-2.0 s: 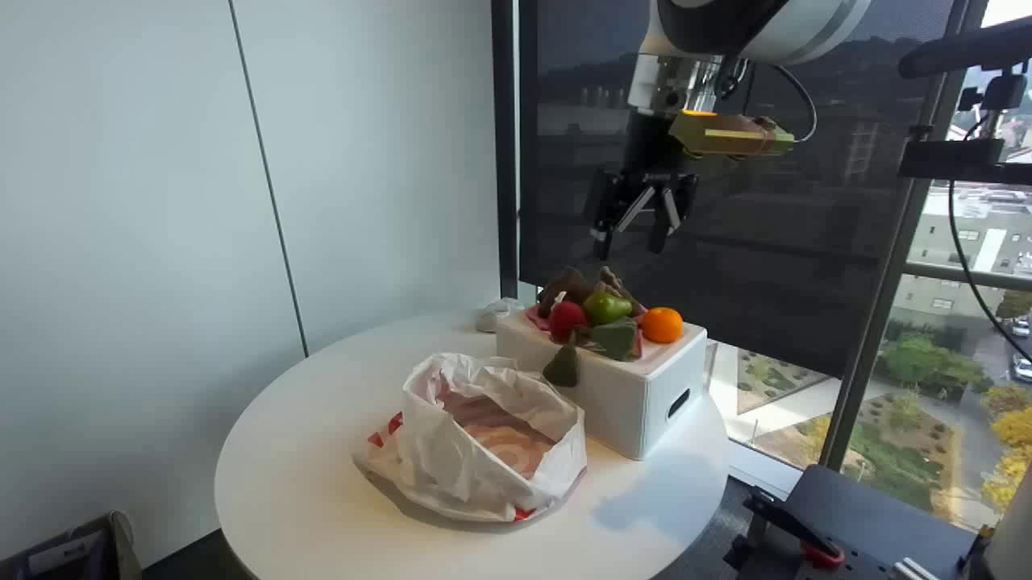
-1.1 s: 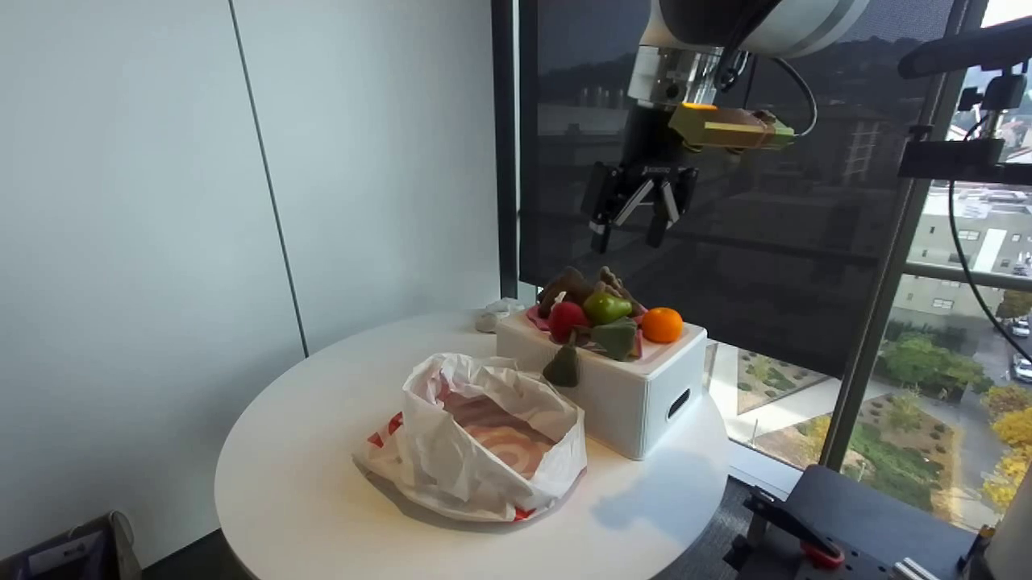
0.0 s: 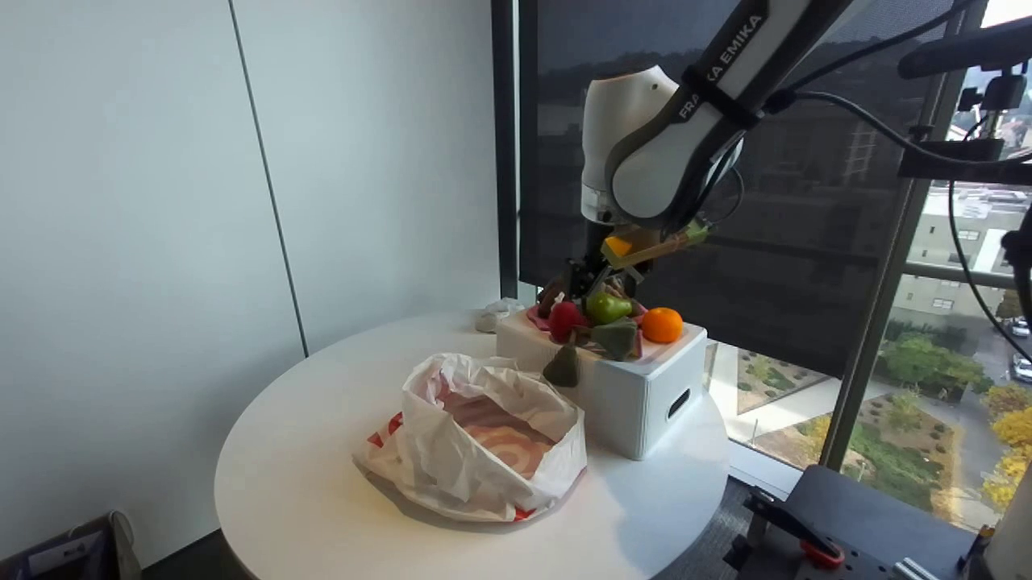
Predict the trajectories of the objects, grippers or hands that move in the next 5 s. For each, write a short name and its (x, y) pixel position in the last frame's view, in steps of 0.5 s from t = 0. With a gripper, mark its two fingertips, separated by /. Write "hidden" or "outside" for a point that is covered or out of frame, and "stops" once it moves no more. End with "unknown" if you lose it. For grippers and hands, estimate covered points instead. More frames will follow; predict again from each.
red plush radish with green leaves: (584, 337) (584, 337) (584, 337) (584, 337) (584, 337) (584, 338) (581, 334) (578, 330) (564, 327) (526, 341) (534, 377)
green pear: (606, 308) (606, 308) (606, 308) (606, 308) (607, 309) (609, 321) (606, 323) (602, 325) stops
gripper: (628, 296)/(583, 313) (617, 292)/(572, 304) (591, 301)/(547, 310) (587, 304)/(544, 315) (587, 302)/(546, 317) (581, 311)/(543, 327) (571, 318)/(554, 325) (569, 311)/(564, 313) (549, 310)/(544, 311) (513, 319)/(508, 320) (514, 354)/(510, 355)

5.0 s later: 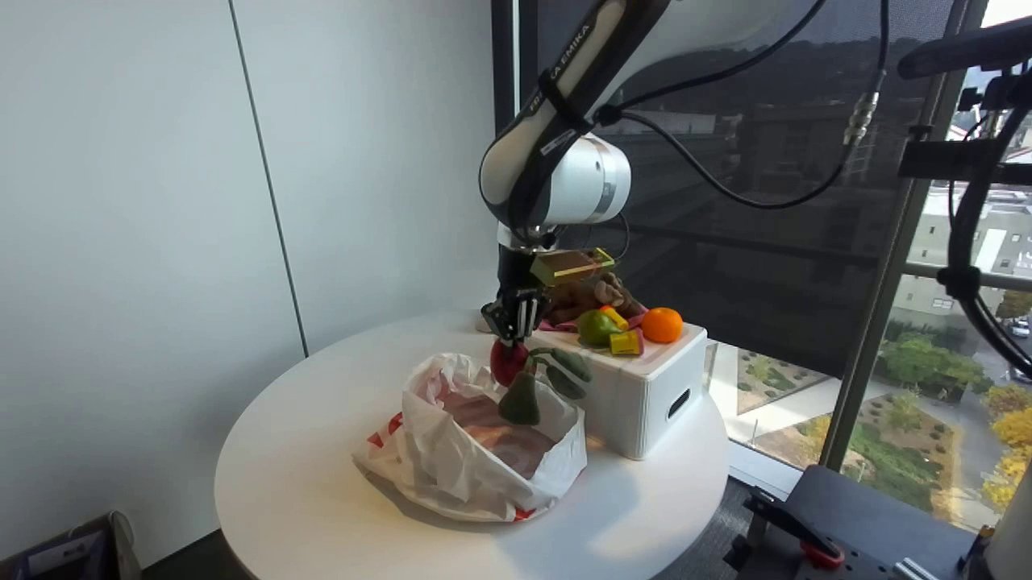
red plush radish with green leaves: (534, 377) (522, 409) (506, 422) (500, 431) stops
green pear: (597, 329) (597, 329) (597, 329) (597, 329) (597, 329) (597, 329) (597, 329) (602, 330) (603, 319) (568, 349) (520, 395)
gripper: (514, 354)/(510, 355) (503, 394)/(500, 397) (482, 401)/(472, 409) (516, 354)/(484, 371) (595, 302)/(554, 317) (619, 290)/(579, 311) (614, 301)/(576, 323) (616, 315)/(581, 335) (612, 309)/(583, 325) (564, 304)/(532, 319) (498, 372)/(467, 396)

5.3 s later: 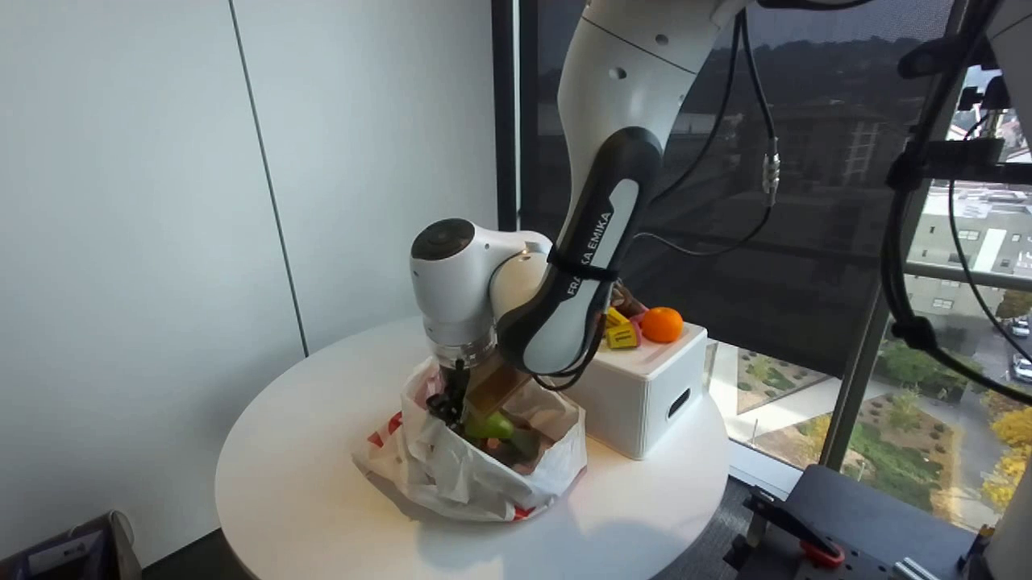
green pear: (489, 425) (499, 443) (510, 460) stops
yellow tub with purple lid: (622, 337) (622, 337) (622, 337) (623, 336) (624, 336) (620, 335) (612, 335) (604, 335) (569, 327) (506, 369) (494, 416)
gripper: (489, 399)/(458, 427) (497, 368)/(450, 391) (596, 314)/(546, 328) (650, 323)/(599, 326) (659, 333)/(612, 331) (653, 331)/(608, 328) (641, 349)/(597, 343) (620, 344)/(596, 341) (582, 332)/(559, 331) (513, 367)/(487, 371) (499, 414)/(477, 424)

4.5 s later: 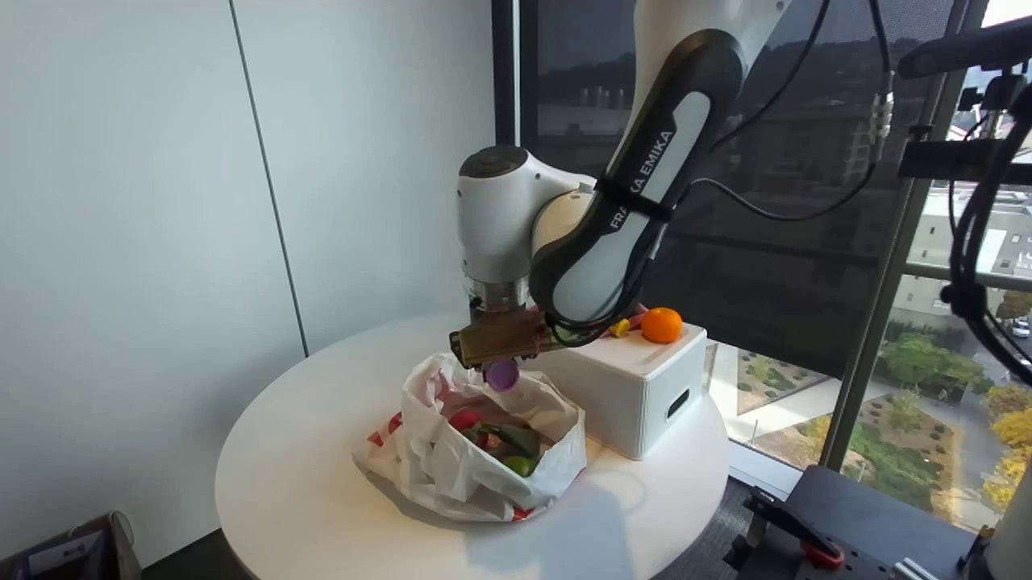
yellow tub with purple lid: (501, 372) (494, 419) (500, 442) (503, 451) stops
yellow tub with orange lid: (611, 322) (611, 322) (611, 322) (611, 322) (611, 322) (610, 323) (608, 323) (591, 329) (559, 341) (526, 352) (502, 382)
gripper: (510, 372)/(485, 376) (499, 414)/(476, 426) (517, 378)/(472, 395) (600, 304)/(554, 312) (630, 299)/(585, 308) (630, 306)/(588, 316) (625, 322)/(590, 331) (608, 326)/(591, 329) (590, 336)/(585, 337) (533, 348)/(529, 350) (501, 393)/(491, 400)

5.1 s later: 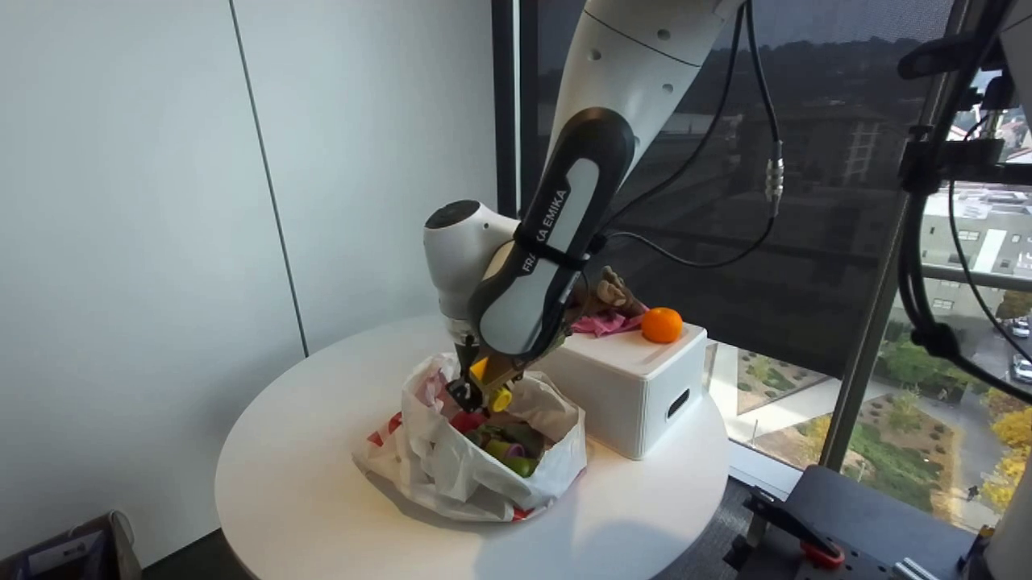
yellow tub with orange lid: (497, 395) (513, 427) (539, 449) stops
brown plush animal: (587, 296) (587, 296) (587, 296) (587, 296) (587, 296) (587, 298) (582, 301) (579, 300) (575, 256) (516, 297) (472, 388)
gripper: (503, 402)/(486, 414) (523, 362)/(482, 381) (586, 289)/(543, 298) (605, 277)/(562, 277) (603, 271)/(563, 273) (597, 285)/(558, 286) (586, 298)/(560, 298) (581, 297)/(573, 298) (581, 240)/(573, 241) (516, 275)/(507, 276) (476, 386)/(467, 388)

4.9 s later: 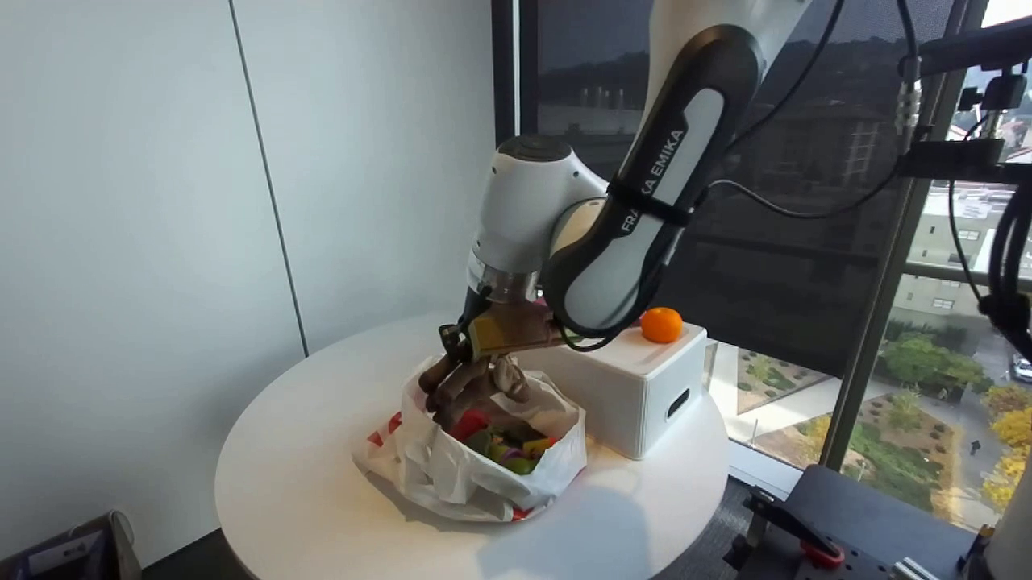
brown plush animal: (472, 383) (469, 420) (496, 410) (504, 412) (503, 423) stops
gripper: (478, 367)/(470, 369) (453, 450)/(444, 450) (500, 369)/(492, 369) (506, 399)/(498, 400) (522, 410)/(503, 414) (544, 342)/(496, 347) (594, 268)/(546, 271) (602, 268)/(555, 271) (601, 289)/(556, 294) (597, 301)/(557, 304) (594, 314)/(556, 314)

